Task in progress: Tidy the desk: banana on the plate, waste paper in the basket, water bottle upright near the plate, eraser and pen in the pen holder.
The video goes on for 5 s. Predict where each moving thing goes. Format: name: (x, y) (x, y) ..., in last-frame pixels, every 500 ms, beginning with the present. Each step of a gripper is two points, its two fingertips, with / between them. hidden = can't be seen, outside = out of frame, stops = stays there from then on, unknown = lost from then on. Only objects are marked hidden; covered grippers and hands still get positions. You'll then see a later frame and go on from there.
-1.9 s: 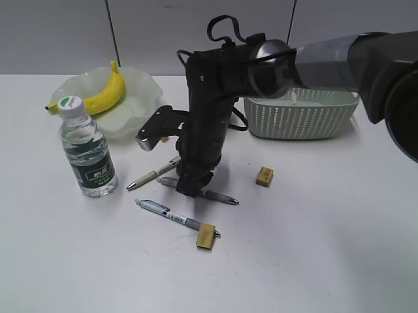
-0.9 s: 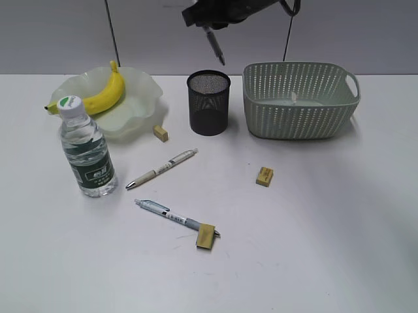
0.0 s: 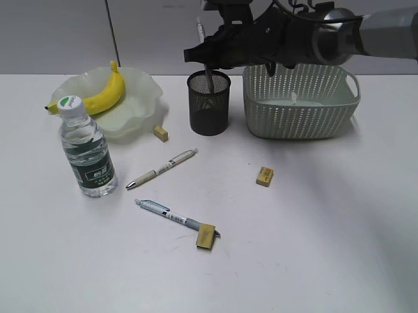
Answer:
grey pen: (206, 57) (214, 93) stops
robot's left gripper: outside outside outside outside outside outside outside/(8, 71) (138, 53)/(164, 70) (170, 122)/(186, 142) (166, 145)/(182, 165) (165, 155)/(180, 172)
robot's right gripper: (202, 56)/(208, 55) (189, 53)/(213, 50) (221, 59)/(246, 51) (285, 72)/(315, 59) outside outside outside stops

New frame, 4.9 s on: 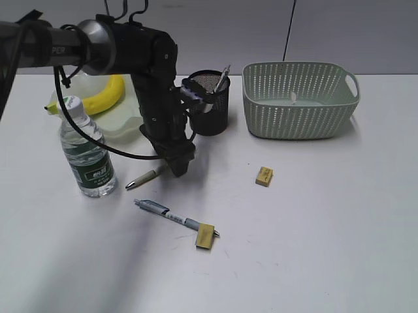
beige and white pen: (162, 169) (163, 168) (187, 131) (209, 64) (208, 30) (203, 52) (211, 73) (214, 90) (215, 94) stops
robot's left gripper: (165, 153)/(180, 171) (172, 159)/(175, 163) (192, 140)/(195, 143) (222, 39)/(227, 41) (213, 1)/(218, 2) (205, 45)/(210, 45) (210, 65)/(216, 65) (208, 53)/(229, 59) (195, 1)/(218, 10) outside outside

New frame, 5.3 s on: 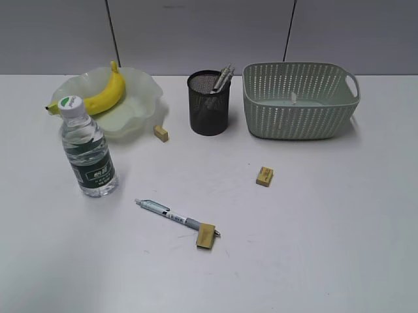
light blue pen: (177, 217) (177, 217) (177, 217) (177, 217) (177, 217) (179, 215) (187, 205) (195, 194) (191, 137) (187, 81) (185, 42)
robot's right gripper: outside outside (306, 79)/(332, 57) (185, 158)/(199, 134) (163, 200)/(177, 180) (161, 213)/(176, 193) (171, 214)/(179, 204) (185, 194)/(189, 188) (185, 80)/(190, 75) outside (183, 32)/(189, 31)

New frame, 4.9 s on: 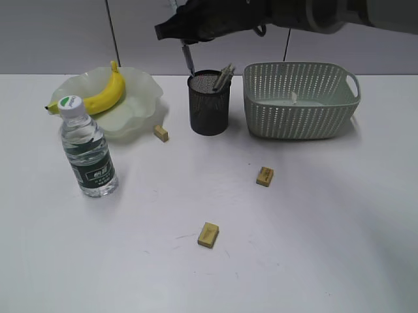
light blue pen: (184, 38) (190, 54) (197, 70) (204, 86) stops
robot's left gripper: outside outside outside outside outside outside outside outside (83, 132)/(105, 140) (182, 177)/(202, 186) (193, 202)/(217, 213)
robot's right gripper: (179, 29)/(185, 28) (193, 47)/(199, 46) (187, 63)/(207, 60) (197, 46)/(223, 42) (251, 85)/(279, 74) (361, 119)/(396, 100) outside outside stops

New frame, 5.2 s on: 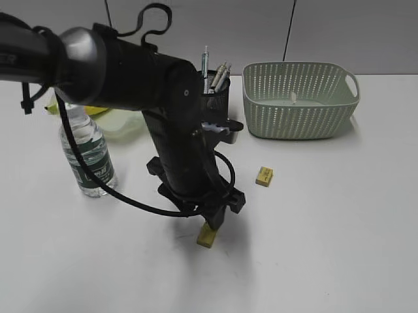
yellow-brown eraser: (208, 235) (208, 235) (208, 235) (205, 223) (210, 155) (202, 76) hidden hidden hidden (215, 120) (215, 120)
robot's left gripper: (192, 212)/(216, 224) (194, 225)/(218, 237) (197, 225)/(216, 235) (201, 226)/(211, 231) (219, 136)/(229, 141) (198, 45)/(208, 47) (207, 62)/(216, 63) (207, 71)/(216, 73) (198, 51)/(220, 54) (141, 3)/(170, 7) outside

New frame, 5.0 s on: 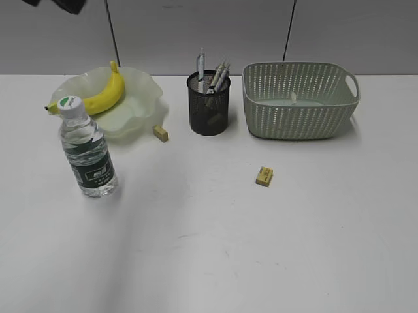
robot's left gripper: outside/(76, 2) outside outside outside stops
robot's right gripper: outside outside outside outside (309, 138)/(337, 111) (191, 129)/(213, 107) (158, 121)/(176, 107) (153, 134)/(169, 122) (153, 134)/(168, 123) (159, 139)/(173, 129) (161, 135)/(165, 132)

